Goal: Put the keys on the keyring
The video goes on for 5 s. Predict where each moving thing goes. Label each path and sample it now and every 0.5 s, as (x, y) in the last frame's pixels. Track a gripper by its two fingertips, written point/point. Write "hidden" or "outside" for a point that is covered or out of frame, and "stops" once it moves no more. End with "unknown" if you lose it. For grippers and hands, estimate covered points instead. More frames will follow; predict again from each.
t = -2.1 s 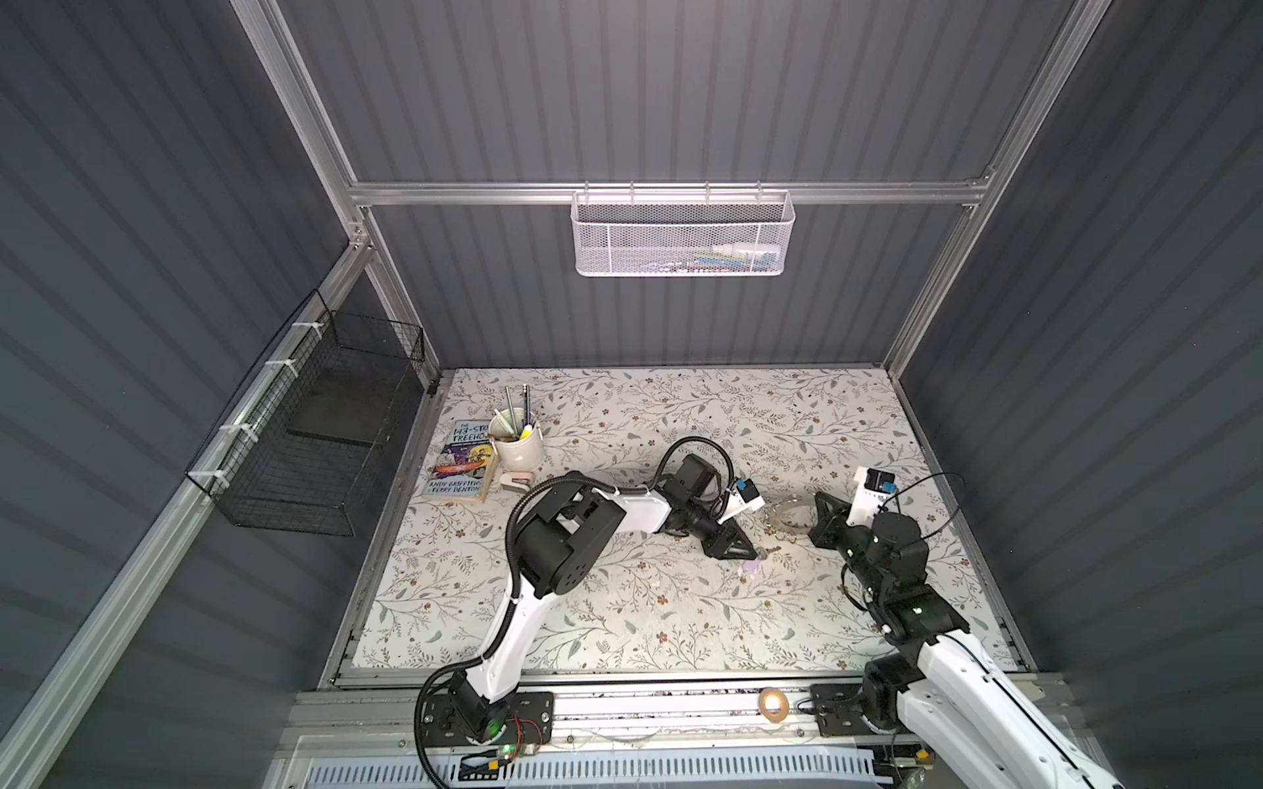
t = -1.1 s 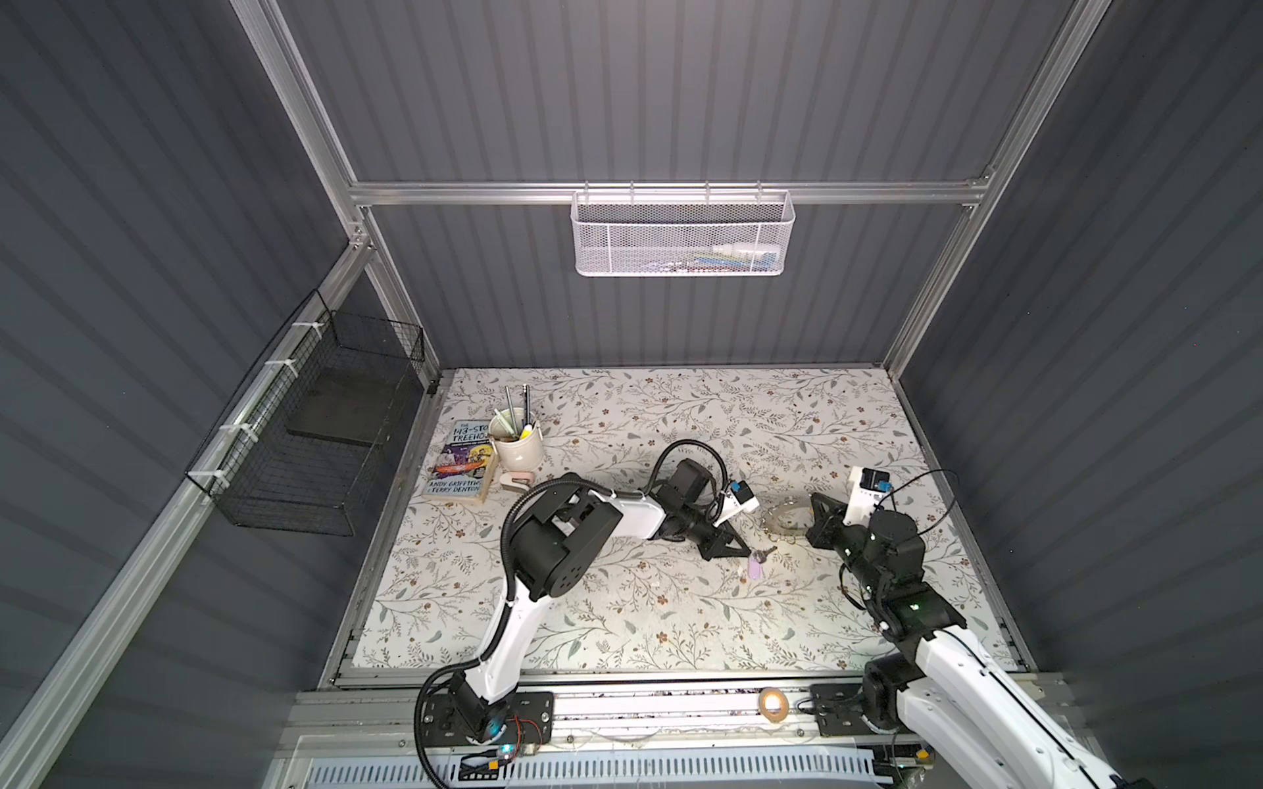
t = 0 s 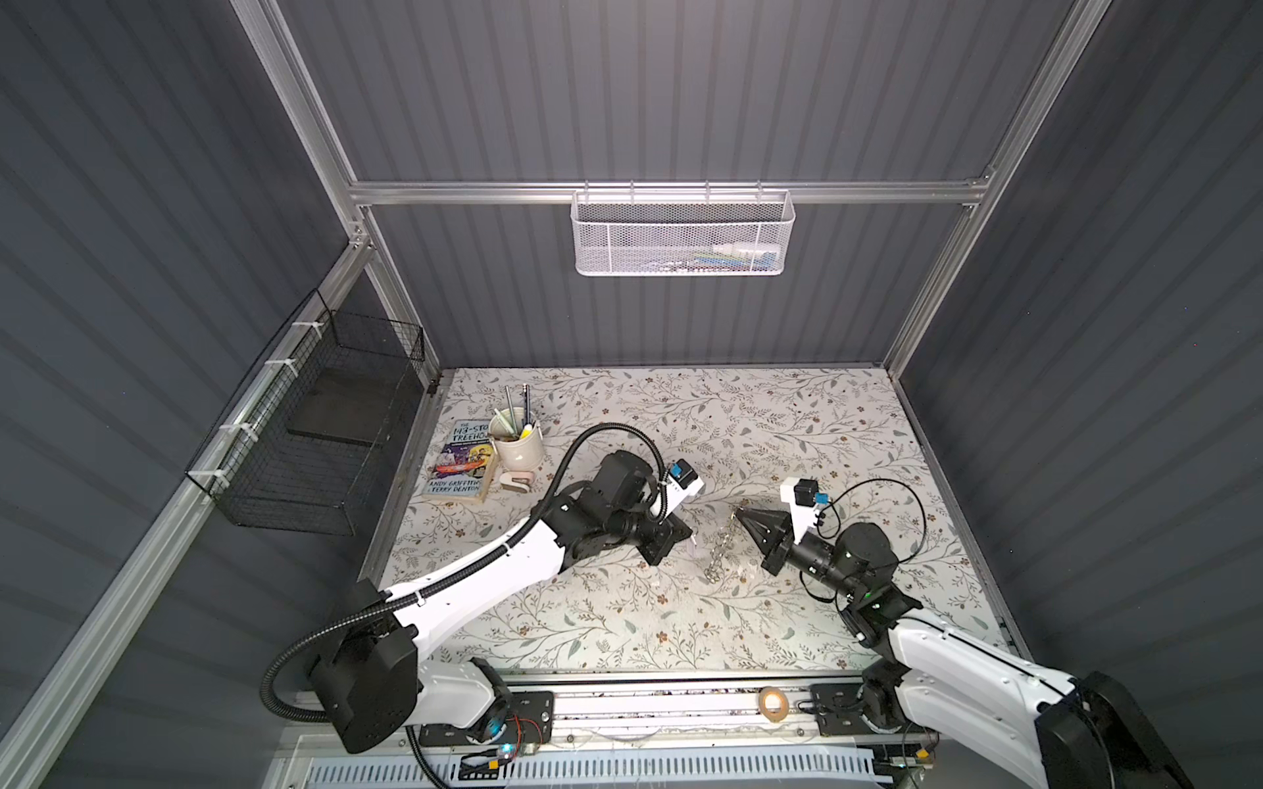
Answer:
large metal keyring: (726, 544) (713, 554) (707, 555) (708, 559) (705, 560) (700, 558) (697, 558) (697, 557) (701, 559) stops
robot's right gripper: (738, 512)/(738, 512) (726, 522)/(726, 522) (717, 527)/(717, 527) stops

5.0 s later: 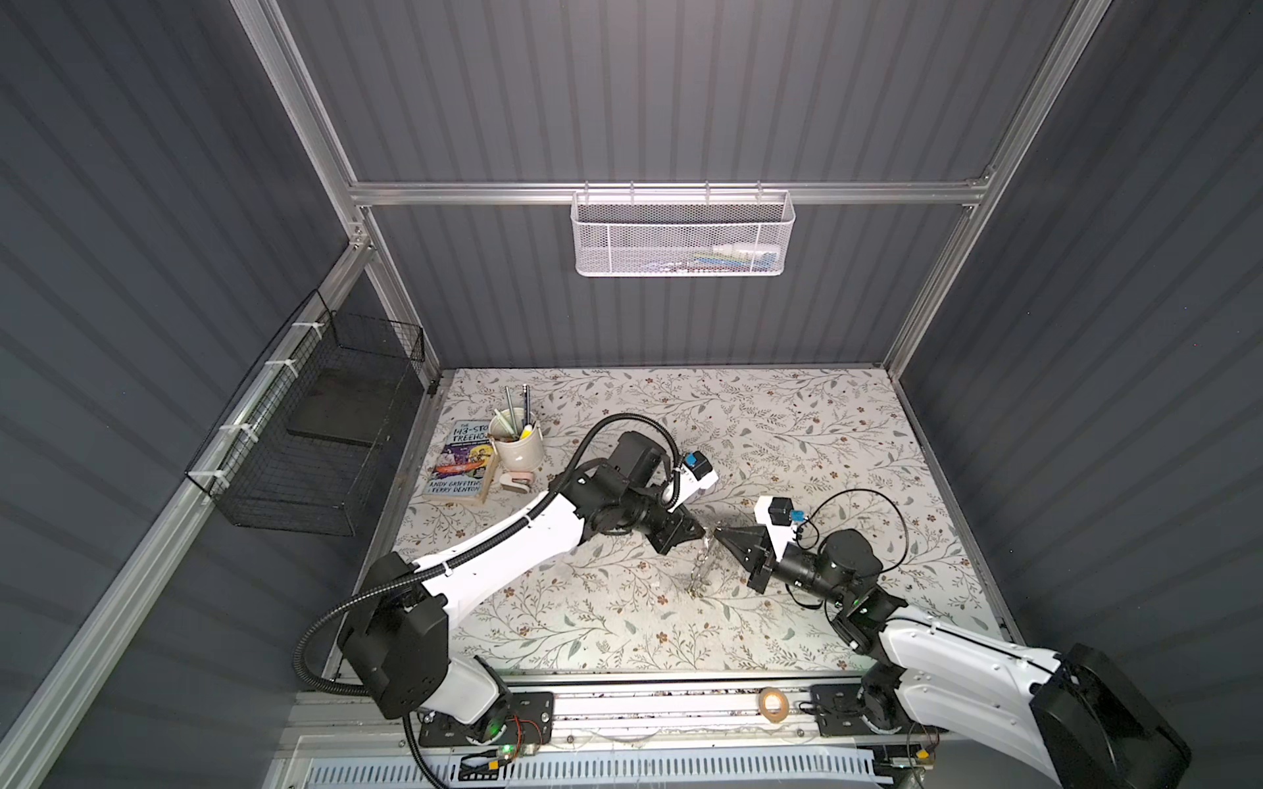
robot's left gripper: (700, 532)/(701, 533) (699, 534)/(703, 538) (668, 524)/(682, 535) (656, 506)/(672, 523) (679, 509)/(687, 531) (685, 516)/(691, 536) (692, 523)/(695, 538) (697, 527)/(698, 535) (702, 535)/(702, 536) (702, 534)/(702, 535) (691, 538)/(691, 539)

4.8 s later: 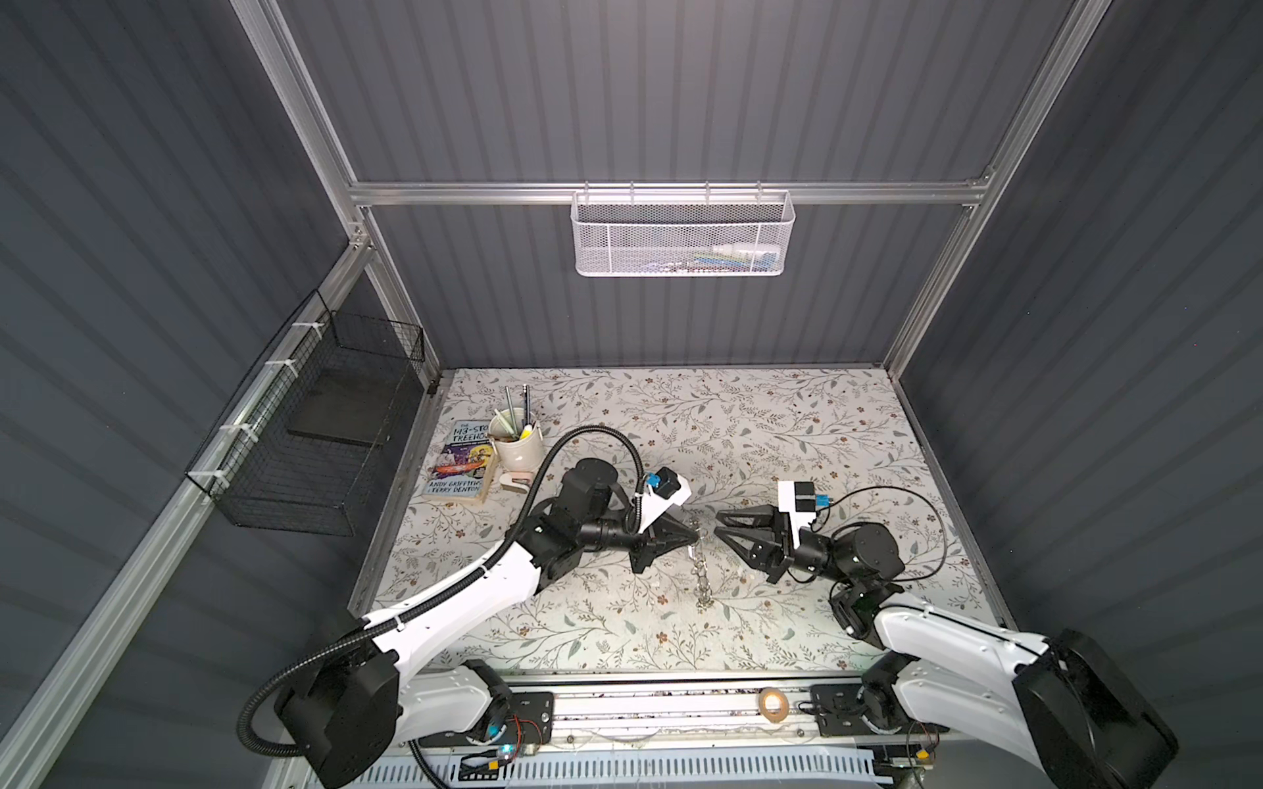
large metal keyring: (701, 568) (687, 580) (680, 583) (679, 581) (678, 578) (677, 575) (678, 565) (679, 552) (682, 548) stops
robot's left gripper: (696, 537)/(696, 538) (689, 541)/(689, 542) (685, 553)/(685, 554) (687, 551)/(687, 552) (685, 546)/(685, 547) (682, 543)/(682, 544) (679, 520)/(680, 529) (680, 520)/(680, 521) (677, 519)/(677, 520) (644, 491)/(659, 507) (654, 491)/(669, 514)
robot's right gripper: (716, 530)/(717, 516) (717, 541)/(719, 528) (703, 545)/(705, 532) (690, 546)/(690, 540) (688, 544)/(689, 538) (686, 541)/(687, 540) (687, 521)/(687, 521) (690, 510)/(690, 510) stops

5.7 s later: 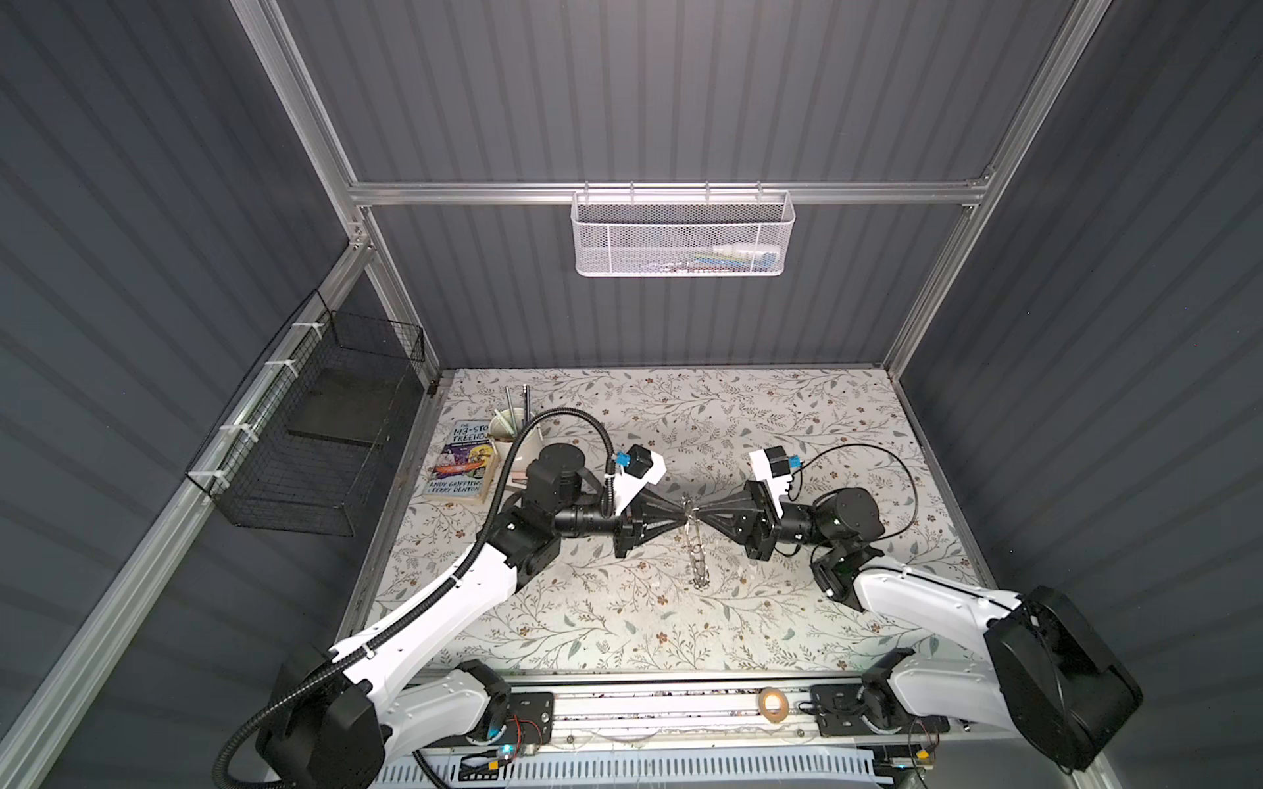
robot's left gripper: (684, 513)/(685, 519) (685, 517)/(685, 517) (690, 518)/(690, 518) (659, 499)/(674, 518) (669, 499)/(677, 520) (683, 503)/(688, 519) (689, 513)/(691, 520) stops

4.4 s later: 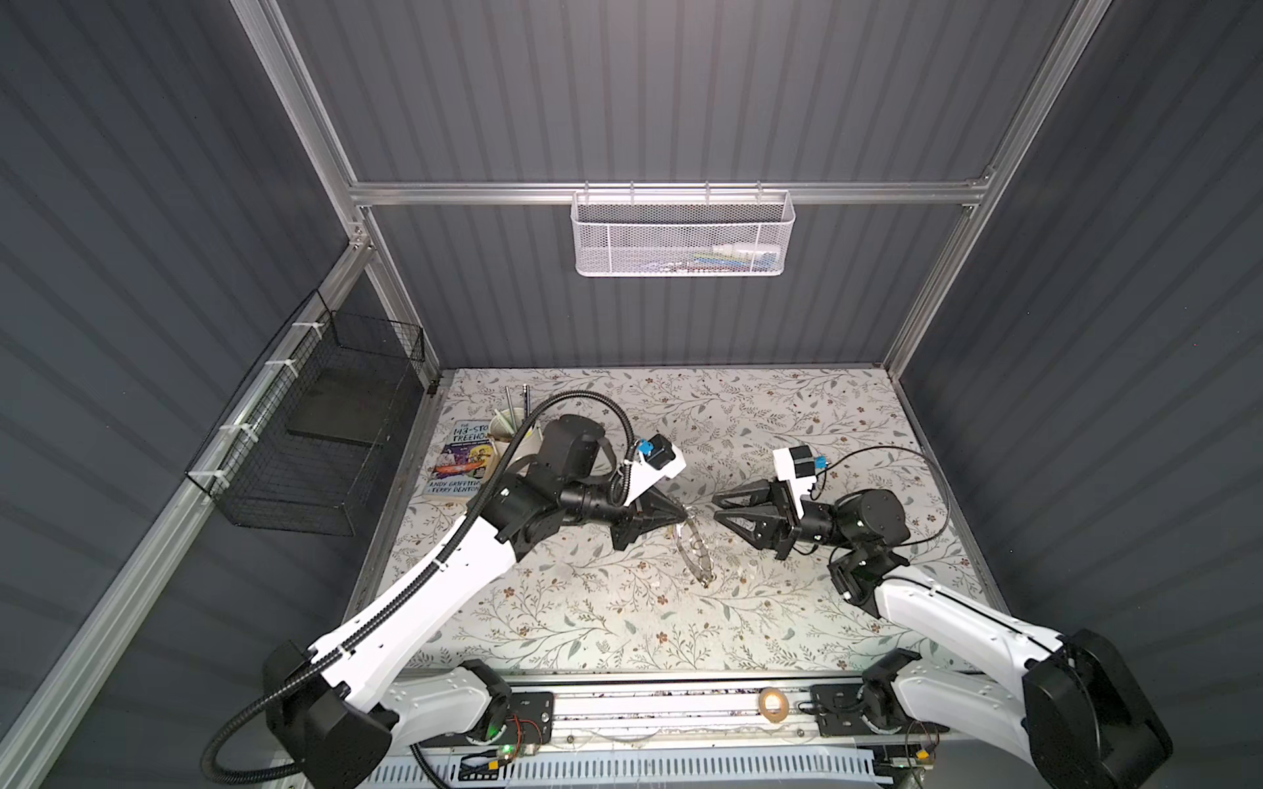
robot's left gripper: (684, 516)/(684, 517) (686, 518)/(687, 519) (686, 525)/(686, 526) (685, 527)/(685, 528) (684, 527)/(684, 528) (681, 527)/(684, 535) (688, 531)/(689, 533) (689, 526)/(693, 536) (654, 513)/(669, 536) (677, 515)/(685, 532) (685, 522)/(686, 525)
robot's right gripper: (715, 514)/(713, 499) (698, 520)/(696, 507) (691, 521)/(690, 513) (690, 522)/(689, 514) (688, 521)/(688, 521) (686, 514)/(686, 513) stops

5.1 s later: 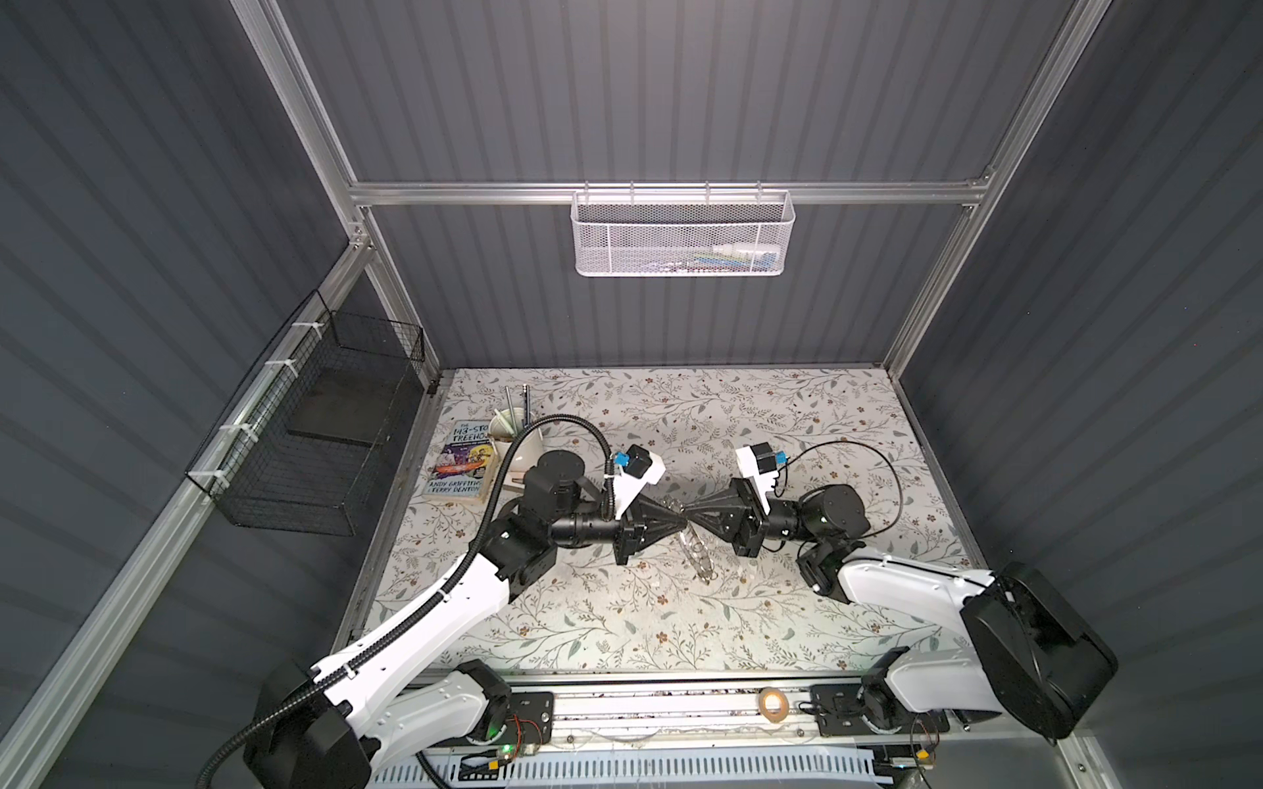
robot's right gripper: (684, 512)/(684, 511) (685, 516)/(685, 515) (709, 514)/(707, 500) (699, 524)/(698, 510) (693, 524)/(692, 516) (691, 521)/(691, 520) (694, 513)/(694, 512) (691, 513)/(690, 512) (690, 514)/(690, 513) (686, 516)/(686, 515) (683, 521)/(682, 520)

